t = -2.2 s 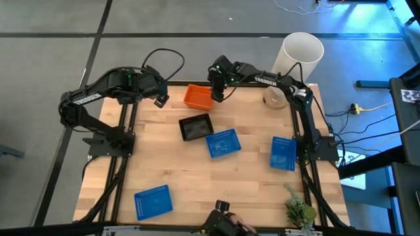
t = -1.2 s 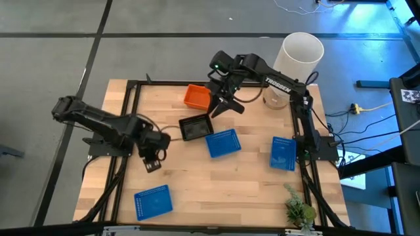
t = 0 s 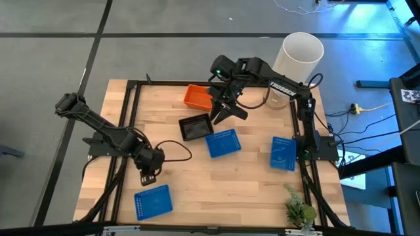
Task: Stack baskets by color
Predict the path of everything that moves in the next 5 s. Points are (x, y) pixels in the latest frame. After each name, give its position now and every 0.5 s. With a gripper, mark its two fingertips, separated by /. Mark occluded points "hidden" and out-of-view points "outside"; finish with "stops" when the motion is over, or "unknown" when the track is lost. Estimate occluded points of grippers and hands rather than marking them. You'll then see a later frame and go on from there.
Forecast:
blue plastic basket: (154, 203) (154, 203) (154, 204) (154, 206) (154, 206) (151, 200) (153, 187) (177, 154) (212, 134) (217, 140) (211, 144)
robot's left gripper: (151, 173)/(152, 176) (159, 180)/(159, 184) (155, 185)/(156, 189) (154, 189)/(154, 192) (159, 189)/(159, 193) (160, 190)/(161, 193) (158, 177)/(158, 177) (186, 141)/(186, 141) (221, 123)/(221, 123) (226, 129)/(226, 129) (222, 132)/(222, 132)
robot's right gripper: (215, 125)/(211, 121) (216, 125)/(212, 122) (216, 125)/(212, 122) (216, 125)/(212, 122) (216, 125)/(212, 121) (217, 125)/(213, 122) (231, 121)/(226, 117) (239, 110)/(235, 105) (240, 101)/(237, 96) (248, 98)/(246, 92) (253, 97)/(250, 92)

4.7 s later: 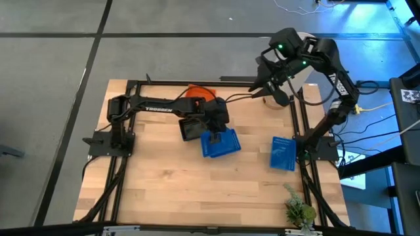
blue plastic basket: (217, 142) (207, 146) (205, 149) stops
blue plastic basket: (223, 143) (211, 147) (206, 150) stops
blue plastic basket: (283, 153) (283, 153) (283, 153) (283, 153) (283, 153) (283, 153) (283, 153) (282, 152) (282, 151) (258, 145) (229, 137)
robot's left gripper: (225, 130)/(225, 130) (215, 135)/(215, 135) (211, 137)/(211, 138) (208, 128)/(208, 131) (198, 110)/(198, 113) (196, 106)/(197, 110) (196, 106)/(197, 110) (197, 107)/(197, 110) (197, 107)/(197, 110) (193, 108)/(193, 112) (182, 105)/(183, 109)
robot's right gripper: (251, 97)/(249, 92) (253, 97)/(250, 92) (253, 97)/(250, 92) (252, 95)/(251, 89) (272, 115)/(275, 111) (276, 144)/(280, 142) (275, 152)/(280, 151) (270, 152)/(274, 152) (264, 151)/(268, 151) (252, 145)/(252, 145) (225, 134)/(225, 134)

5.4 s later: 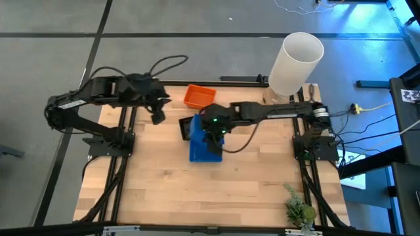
blue plastic basket: (205, 150) (205, 153) (201, 180) (201, 180) (201, 180) (201, 180) (204, 178) (210, 172) (215, 166) stops
blue plastic basket: (205, 151) (205, 154) (201, 180) (201, 180) (201, 180) (201, 180) (204, 178) (210, 172) (215, 166) stops
blue plastic basket: (206, 131) (207, 139) (207, 141) (205, 148) (203, 155) (200, 163) (205, 170) (210, 165) (215, 159) stops
robot's left gripper: (171, 96)/(172, 99) (164, 92)/(165, 96) stops
robot's right gripper: (202, 141)/(202, 141) (203, 152)/(203, 152) (203, 153)/(203, 153) (202, 162)/(202, 162) (198, 170)/(198, 170) (192, 175)/(192, 175) (197, 181)/(197, 181) (204, 179)/(204, 179) (207, 171)/(207, 171) (209, 174)/(209, 174) (210, 173)/(210, 173)

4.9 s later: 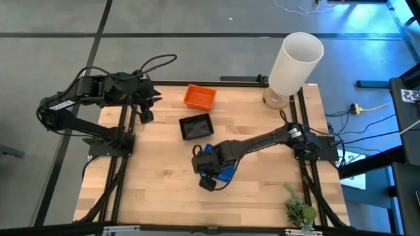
robot's left gripper: (161, 94)/(162, 97) (161, 94)/(162, 98) (159, 96)/(160, 99) (159, 96)/(160, 99) (159, 96)/(160, 99) (152, 100)/(152, 104) (148, 115)/(148, 118) (142, 116)/(142, 119) (134, 115)/(134, 118) (133, 114)/(133, 117) (143, 118)/(143, 121)
robot's right gripper: (210, 173)/(210, 173) (210, 173)/(211, 171) (210, 173)/(210, 172) (212, 170)/(212, 169) (212, 173)/(214, 167) (212, 166)/(213, 159) (228, 147)/(228, 140) (251, 136)/(251, 130) (271, 133)/(270, 129) (289, 127)/(288, 124) (291, 127)/(291, 123)

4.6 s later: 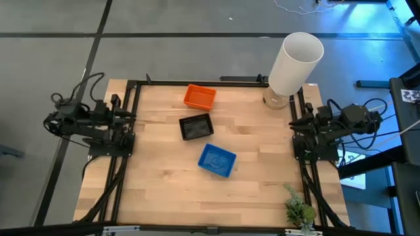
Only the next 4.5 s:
robot's left gripper: (136, 116)/(136, 119) (146, 119)/(146, 122) (160, 125)/(159, 128) (165, 128)/(165, 131) stops
robot's right gripper: (290, 128)/(289, 124) (289, 127)/(289, 124) (277, 136)/(277, 133) (267, 144)/(266, 141) stops

